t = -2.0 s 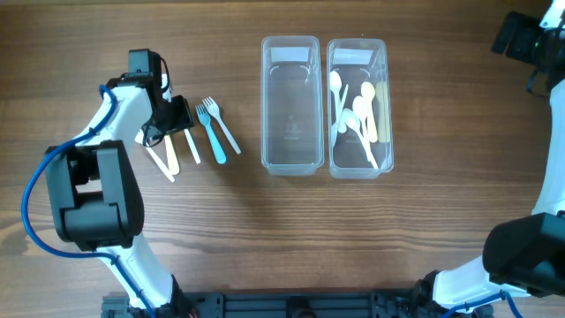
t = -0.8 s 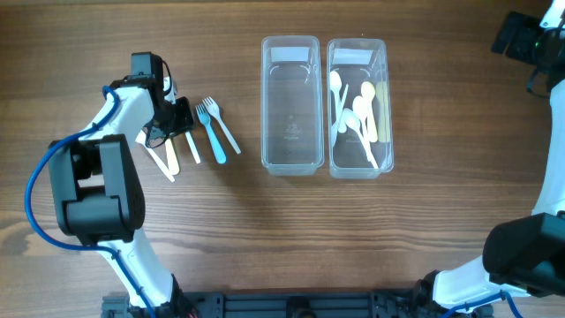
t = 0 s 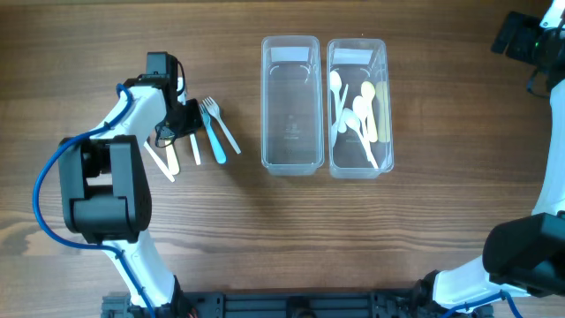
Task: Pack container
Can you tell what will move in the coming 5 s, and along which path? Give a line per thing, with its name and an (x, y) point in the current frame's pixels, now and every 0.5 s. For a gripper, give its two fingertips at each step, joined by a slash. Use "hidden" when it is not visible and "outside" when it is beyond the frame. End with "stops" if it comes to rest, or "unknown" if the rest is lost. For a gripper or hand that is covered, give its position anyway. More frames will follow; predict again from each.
white plastic fork: (192, 134) (184, 100) (251, 78) (272, 90) (282, 109) (289, 121) stops
robot's left gripper: (191, 128)/(192, 127) (182, 91)/(182, 91) (251, 68)/(251, 68) (287, 91)/(289, 92) (283, 91)/(299, 93) (222, 58)/(239, 56) (191, 113)/(224, 102) (202, 126)/(219, 120) (202, 129)/(217, 124) (200, 126)/(215, 121) (204, 127)/(210, 125)

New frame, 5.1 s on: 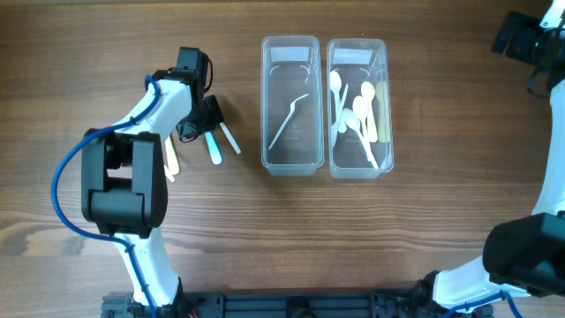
blue plastic fork: (208, 134) (198, 108) (235, 64) (275, 95) (292, 121) (294, 126) stops
white plastic fork: (222, 125) (222, 125) (222, 125) (222, 125) (222, 125) (222, 125) (222, 125) (222, 125) (222, 126) (219, 70) (270, 69)
robot's left gripper: (205, 126)/(208, 125) (195, 101)/(197, 100) (237, 57)/(238, 57) (284, 89)/(287, 89) (282, 79)/(303, 80) (217, 70)/(235, 65) (211, 114)/(228, 106) (214, 119)/(230, 111) (221, 120)/(222, 120) (218, 77)/(219, 76) (262, 52)/(268, 50)

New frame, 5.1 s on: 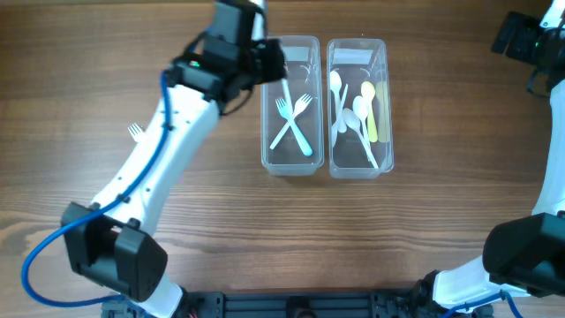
white plastic fork: (282, 72) (283, 122) (283, 132) stops
yellow plastic fork: hidden (169, 142) (169, 142) (169, 142) (169, 142) (169, 142) (169, 142) (169, 141) (186, 96) (219, 57) (295, 89)
robot's left gripper: (278, 59)/(285, 58) (290, 77)/(301, 76) (186, 80)/(205, 75) (167, 127)/(183, 121) (162, 131)/(177, 126) (162, 136)/(175, 132) (162, 135)/(172, 131) (170, 138)/(171, 138) (173, 112)/(174, 112) (237, 51)/(238, 50) (298, 90)/(299, 90)

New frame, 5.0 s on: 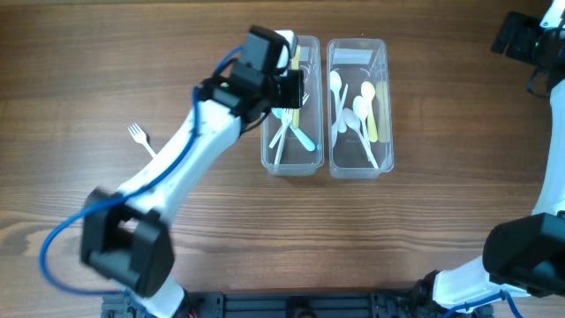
yellow plastic fork: (296, 86) (294, 123) (296, 135) stops
white plastic fork: (151, 152) (151, 152) (151, 152) (151, 152) (151, 152) (151, 152) (151, 152) (151, 152) (151, 154) (155, 146) (173, 125)
robot's left gripper: (298, 87)/(299, 87) (287, 102)/(305, 102) (225, 71)/(246, 68) (163, 123)/(180, 113) (155, 156)/(169, 144) (146, 161)/(162, 149) (147, 158)/(163, 147) (149, 165)/(164, 154) (148, 159)/(154, 155) (151, 156)/(153, 154) (150, 110)/(153, 108)

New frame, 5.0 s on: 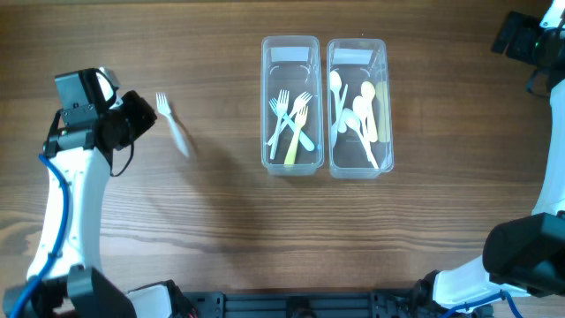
white plastic fork: (173, 125) (183, 129) (183, 129) (183, 129) (183, 129) (183, 129) (182, 130) (219, 92) (254, 60) (264, 80) (275, 100)
robot's left gripper: (150, 110)/(153, 108) (192, 115)/(202, 110) (187, 120)/(202, 112) (175, 122)/(188, 114) (174, 135)/(187, 128) (177, 131)/(187, 126) (182, 128)/(182, 127) (178, 66)/(178, 66) (265, 62)/(266, 62) (292, 85)/(294, 85) (266, 67)/(294, 69)

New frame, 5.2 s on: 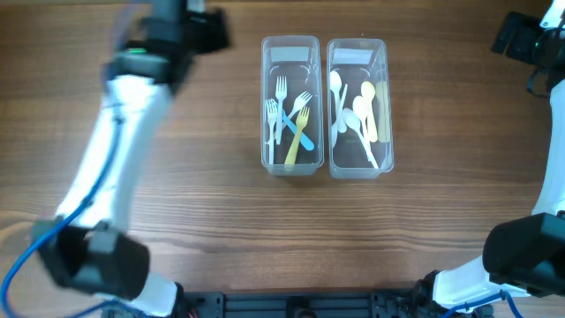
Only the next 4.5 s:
robot's left gripper: (175, 25)/(212, 17) (85, 44)/(130, 20) stops
robot's right gripper: (507, 29)/(561, 42) (507, 29)/(561, 42) (507, 29)/(561, 42) (515, 13)/outside outside (468, 129)/(539, 131) (436, 146)/(492, 147) (424, 153)/(476, 151) (413, 156)/(465, 152) (404, 162)/(452, 159)

